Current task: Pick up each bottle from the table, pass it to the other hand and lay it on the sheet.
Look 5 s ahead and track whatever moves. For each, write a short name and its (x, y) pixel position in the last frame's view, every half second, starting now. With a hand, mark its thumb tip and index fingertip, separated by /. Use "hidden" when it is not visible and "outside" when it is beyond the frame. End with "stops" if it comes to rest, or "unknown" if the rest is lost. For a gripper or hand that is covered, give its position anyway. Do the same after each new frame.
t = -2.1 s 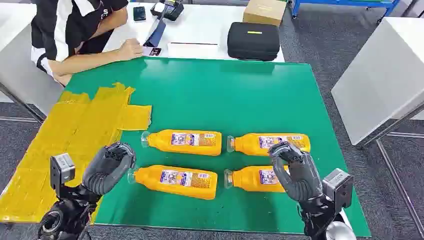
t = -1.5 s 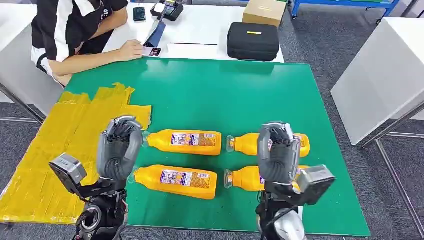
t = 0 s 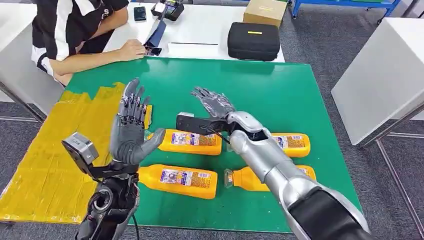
orange juice bottle: (183, 142) (183, 142) (183, 142) (183, 142) (182, 144) (183, 147) (184, 149) (184, 135) (185, 111) (186, 91) (181, 82)
left robot hand: (162, 131)/(148, 98) (167, 131)/(152, 100) (170, 132)/(155, 101) (172, 133)/(156, 102) (172, 134)/(156, 103) (173, 137)/(158, 106) (175, 138)/(158, 107) (174, 139)/(156, 108) (173, 140)/(152, 108) (169, 129)/(157, 108) (162, 113)/(156, 103)
right robot hand: (202, 125)/(192, 93) (203, 134)/(196, 100) (205, 145)/(200, 110) (204, 156)/(199, 121) (204, 165)/(199, 131) (206, 169)/(201, 136) (207, 167)/(205, 137) (206, 154)/(209, 126) (206, 136)/(213, 109) (204, 126)/(216, 97) (196, 123)/(213, 91)

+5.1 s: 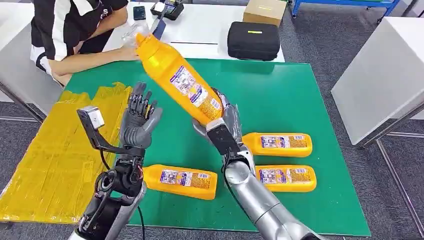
orange juice bottle: (180, 80) (167, 89) (155, 99) (142, 108) (142, 110) (140, 109) (134, 93) (101, 88) (71, 89) (59, 109) (62, 111)
left robot hand: (160, 109)/(156, 102) (163, 111)/(155, 99) (165, 113)/(153, 95) (168, 115)/(152, 91) (168, 117)/(160, 97) (168, 114)/(156, 95) (147, 109)/(127, 72) (115, 101)/(104, 69) (87, 100)/(82, 73) (77, 119)/(73, 95) (84, 123)/(77, 97)
right robot hand: (195, 122)/(213, 89) (187, 130)/(203, 97) (179, 138)/(193, 104) (172, 147)/(184, 111) (171, 150)/(182, 114) (168, 156)/(174, 107) (175, 150)/(198, 90) (189, 163)/(223, 97) (200, 174)/(241, 103) (190, 179)/(212, 112) (189, 188)/(196, 129)

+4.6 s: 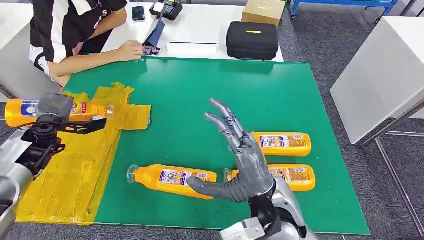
orange juice bottle: (58, 113) (62, 110) (67, 107) (72, 105) (73, 104) (74, 105) (72, 112) (69, 118) stops
orange juice bottle: (174, 181) (174, 181) (174, 181) (174, 181) (173, 175) (173, 169) (195, 136) (213, 104) (195, 106) (177, 108) (167, 109)
left robot hand: (75, 123)/(72, 99) (86, 123)/(79, 97) (97, 124)/(86, 95) (107, 124)/(93, 93) (136, 105)/(125, 61) (161, 91)/(153, 35) (164, 97)/(156, 47) (166, 104)/(158, 60) (172, 108)/(167, 63) (178, 113)/(176, 66) (178, 112)/(176, 73)
right robot hand: (187, 180)/(205, 114) (190, 190)/(194, 133) (192, 200)/(183, 152) (194, 209)/(172, 172) (192, 199)/(176, 164) (191, 189)/(180, 157) (203, 163)/(206, 132) (211, 138)/(229, 108) (198, 141)/(214, 107) (185, 143)/(200, 106) (178, 147)/(192, 107)

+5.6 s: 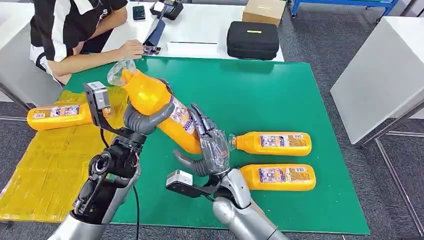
orange juice bottle: (68, 115) (73, 111) (98, 99) (131, 56) (138, 44) (140, 44) stops
orange juice bottle: (160, 109) (112, 83) (115, 89) (99, 110) (95, 126) (101, 130) (106, 133) (109, 137) (113, 121) (130, 80) (140, 58)
orange juice bottle: (272, 144) (272, 144) (272, 144) (272, 144) (272, 144) (272, 144) (272, 144) (272, 144) (272, 141) (271, 140) (269, 133)
left robot hand: (173, 106)/(167, 84) (142, 90)/(124, 67) (134, 107)/(142, 78) (119, 123)/(121, 96) (114, 137)/(116, 110) (128, 127)/(117, 90) (141, 117)/(119, 70) (147, 116)/(121, 59) (139, 129)/(131, 68) (133, 139)/(136, 74) (138, 141)/(139, 77)
right robot hand: (174, 152)/(189, 109) (197, 149)/(236, 104) (231, 142)/(286, 101) (224, 147)/(274, 95) (219, 157)/(242, 105) (234, 152)/(251, 107) (248, 146)/(261, 108) (264, 146)/(271, 111) (276, 150)/(280, 115) (282, 154)/(285, 120) (282, 151)/(287, 121)
human hand on the left: (140, 44)/(144, 48) (108, 62)/(112, 69) (118, 68)/(113, 82) (125, 47)/(134, 60) (132, 46)/(143, 54) (132, 55)/(141, 62) (132, 64)/(139, 70) (118, 83)/(118, 92) (106, 96)/(101, 110) (123, 81)/(126, 92) (132, 69)/(140, 77)
human hand on the right: (78, 43)/(74, 53) (74, 44)/(75, 56) (74, 44)/(75, 56) (74, 44)/(74, 55) (73, 43)/(74, 54) (73, 43)/(75, 55) (72, 43)/(76, 56) (68, 44)/(76, 57) (62, 45)/(75, 58) (69, 44)/(76, 57) (73, 43)/(77, 57)

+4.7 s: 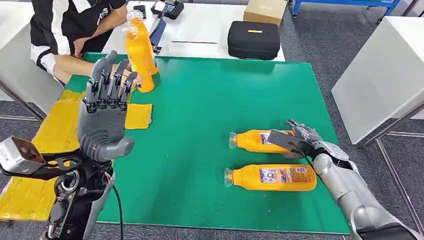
orange juice bottle: (271, 141) (268, 128) (260, 111) (242, 93) (222, 92) (222, 82) (206, 88) (190, 97) (175, 105) (161, 113) (140, 114)
left robot hand: (131, 141)/(135, 74) (142, 141)/(141, 80) (160, 139)/(155, 81) (182, 137)/(178, 76) (182, 134)/(178, 77) (166, 113)/(163, 76) (164, 108)/(162, 77) (164, 108)/(161, 81) (162, 107)/(160, 84) (160, 106)/(159, 88) (148, 110)/(147, 90)
right robot hand: (284, 156)/(287, 123) (281, 148)/(288, 120) (273, 136)/(283, 110) (257, 123)/(267, 93) (236, 122)/(247, 91) (236, 117)/(249, 83) (224, 119)/(235, 87) (209, 126)/(218, 96) (195, 134)/(203, 105) (180, 142)/(188, 114) (186, 140)/(196, 105)
human hand on the left: (132, 72)/(141, 81) (132, 67)/(140, 74) (131, 56)/(138, 64) (129, 42)/(135, 50) stops

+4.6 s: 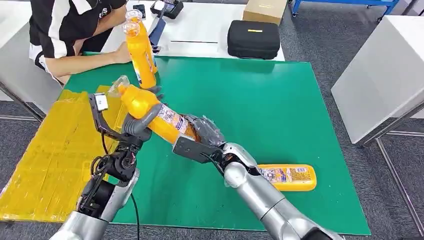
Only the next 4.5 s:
orange juice bottle: (158, 115) (136, 113) (114, 112) (100, 119) (100, 132) (105, 125) (105, 125) (105, 125) (109, 121) (118, 110)
orange juice bottle: (272, 178) (272, 178) (272, 178) (272, 178) (272, 178) (272, 178) (272, 178) (275, 178) (279, 173) (272, 147)
left robot hand: (160, 106)/(159, 89) (146, 111)/(144, 90) (132, 116)/(130, 91) (123, 127)/(121, 100) (125, 139)/(124, 115) (140, 130)/(136, 103) (140, 120)/(144, 89) (132, 114)/(142, 80) (132, 113)/(142, 79) (144, 118)/(150, 85)
right robot hand: (178, 144)/(185, 116) (189, 139)/(199, 103) (199, 134)/(214, 90) (214, 138)/(225, 90) (234, 159)/(234, 113) (259, 184)/(257, 141) (265, 188)/(265, 146) (273, 190)/(270, 154) (277, 186)/(275, 158) (271, 162)/(274, 135)
human hand on the left: (127, 43)/(135, 52) (127, 43)/(135, 51) (127, 42)/(135, 51) (127, 42)/(135, 51) (127, 43)/(135, 52) (124, 45)/(131, 54) (109, 66)/(107, 75) (109, 93)/(92, 102) (109, 95)/(94, 105) (115, 90)/(101, 105)

